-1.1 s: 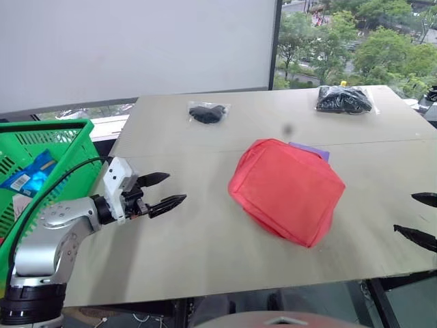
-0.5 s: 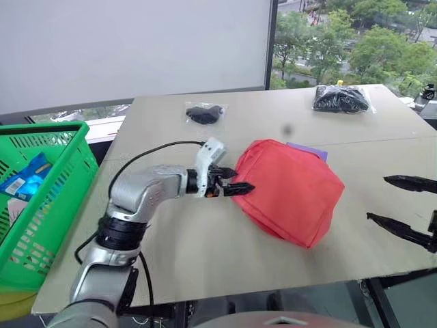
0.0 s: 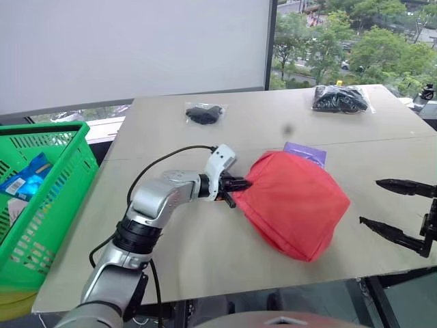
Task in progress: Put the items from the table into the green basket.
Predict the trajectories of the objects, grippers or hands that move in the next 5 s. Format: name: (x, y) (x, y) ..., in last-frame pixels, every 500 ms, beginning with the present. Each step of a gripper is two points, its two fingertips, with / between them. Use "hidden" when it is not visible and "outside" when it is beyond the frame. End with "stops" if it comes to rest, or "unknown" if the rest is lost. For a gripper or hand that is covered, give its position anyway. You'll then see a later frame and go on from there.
red fabric pouch: (292, 204) (248, 174) (196, 147) (194, 143) (186, 146) (178, 147) (190, 143) (212, 137) (206, 139) (194, 143) (181, 148)
green and blue roll of bags: hidden hidden (272, 184) (276, 184) (269, 184) (239, 160) (114, 81) (16, 118) hidden hidden hidden
purple tissue pack: (302, 161) (303, 163) (306, 163) (312, 166) (304, 163) (299, 162) (308, 165) (329, 174) (323, 171) (312, 167) (301, 164)
left gripper: (250, 182)/(253, 184) (212, 162)/(215, 163) (166, 145)/(168, 147) (169, 133)/(189, 136) (247, 173)/(257, 195) (227, 159)/(237, 171) (108, 98)/(130, 97) (35, 128)/(51, 127) (41, 133)/(72, 125) (153, 141)/(171, 144) (265, 150)/(271, 163)
right gripper: (376, 182)/(359, 219) (370, 180)/(354, 216) (365, 178)/(349, 212) (359, 179)/(344, 214) (362, 185)/(350, 222) (350, 177)/(337, 215) (306, 148)/(296, 190) (271, 126)/(265, 178) (278, 130)/(271, 180) (312, 153)/(300, 196) (346, 176)/(329, 212)

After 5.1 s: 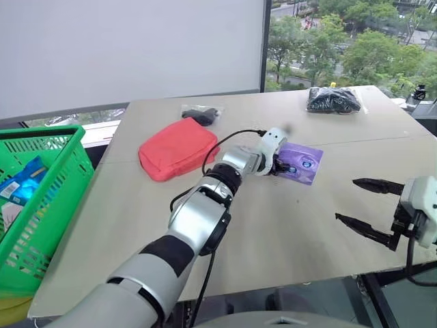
red fabric pouch: (178, 149) (178, 149) (175, 149) (194, 143) (195, 142) (167, 151) (152, 156) (145, 160) (142, 161) (163, 153) (206, 139)
purple tissue pack: (298, 163) (300, 161) (294, 159) (313, 165) (318, 166) (300, 158) (296, 155) (291, 153) (272, 139) (190, 101) (70, 92)
left gripper: (287, 152)/(291, 167) (283, 160)/(286, 163) (193, 107)/(197, 109) (221, 112)/(224, 114) (275, 139)/(278, 141) (297, 153)/(299, 163) (293, 143)/(296, 168) (290, 139)/(294, 165) (270, 132)/(275, 147) (182, 99)/(193, 110) (63, 85)/(77, 98)
right gripper: (352, 180)/(335, 215) (359, 179)/(338, 209) (319, 147)/(297, 183) (309, 143)/(293, 180) (331, 155)/(312, 187) (373, 173)/(344, 195) (390, 181)/(357, 198) (391, 184)/(358, 199) (380, 175)/(348, 192) (334, 143)/(312, 171) (280, 118)/(273, 160)

